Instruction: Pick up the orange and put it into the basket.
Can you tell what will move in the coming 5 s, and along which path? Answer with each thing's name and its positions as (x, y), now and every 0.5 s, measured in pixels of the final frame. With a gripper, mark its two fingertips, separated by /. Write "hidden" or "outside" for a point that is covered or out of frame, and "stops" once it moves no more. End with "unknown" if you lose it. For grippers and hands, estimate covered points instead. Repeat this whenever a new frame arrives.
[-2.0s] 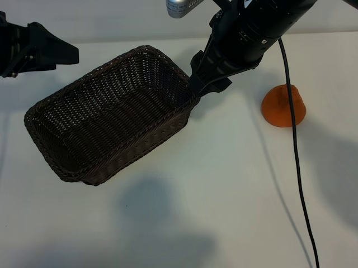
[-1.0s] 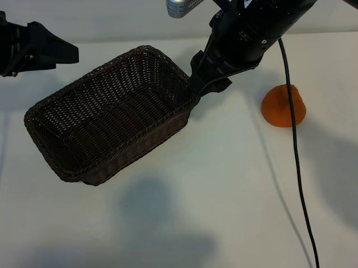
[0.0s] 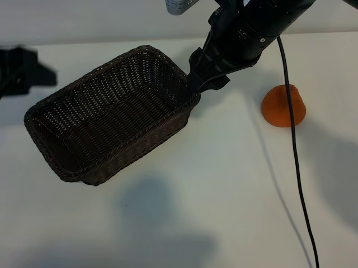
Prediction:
dark brown wicker basket: (111, 114) (111, 114) (111, 114) (112, 114) (113, 113) (113, 115) (112, 116) (116, 111) (125, 101) (134, 95) (145, 101)
robot's left gripper: (28, 89)/(53, 81) outside/(25, 130) (15, 154)/(38, 136) (30, 141)/(51, 123) (38, 146)/(58, 128) (42, 155)/(62, 138) (50, 151)/(57, 145) (58, 145)/(63, 141) (69, 114)/(75, 111) (70, 99)/(76, 97) (96, 104)/(102, 102)

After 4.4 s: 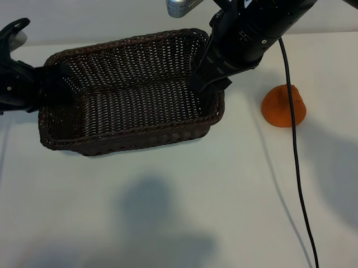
dark brown wicker basket: (131, 93) (142, 99) (153, 106) (161, 111) stops
robot's left gripper: (64, 103)/(69, 100) (95, 101)/(100, 100) (98, 108)/(104, 106) (94, 108)/(111, 102) (87, 102)/(110, 94) (74, 79)/(98, 72) (69, 72)/(94, 65) (69, 72)/(94, 65) (69, 70)/(94, 63) (76, 65)/(100, 58) (76, 63)/(100, 56)
robot's right gripper: (196, 89)/(217, 70) (196, 89)/(218, 70) (196, 89)/(217, 70) (196, 89)/(218, 70) (195, 89)/(217, 70) (195, 89)/(218, 72) (247, 64)/(274, 46) (269, 68)/(296, 58) (263, 88)/(288, 79) (268, 99)/(292, 91) (279, 103)/(282, 102)

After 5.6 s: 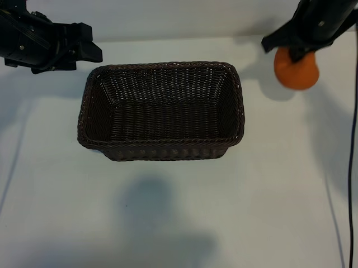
orange: (296, 67) (286, 53) (205, 74) (193, 95) (192, 112) (191, 122) (190, 123) (184, 123) stops
robot's right gripper: (294, 56)/(298, 54) (286, 39)/(291, 37) (199, 63)/(203, 61) (187, 83)/(191, 81) (184, 104)/(187, 102) (183, 117)/(186, 115) (178, 126)/(195, 115) (173, 112)/(196, 98) (186, 66)/(210, 49) (194, 40)/(220, 24) (192, 42)/(218, 26)

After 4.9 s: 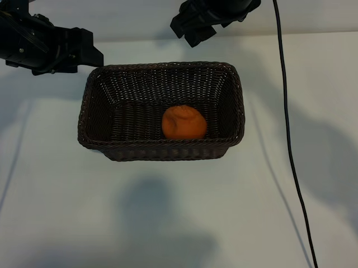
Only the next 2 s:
robot's right gripper: (191, 39)/(218, 23) (194, 57)/(220, 41) (193, 63)/(218, 47) stops

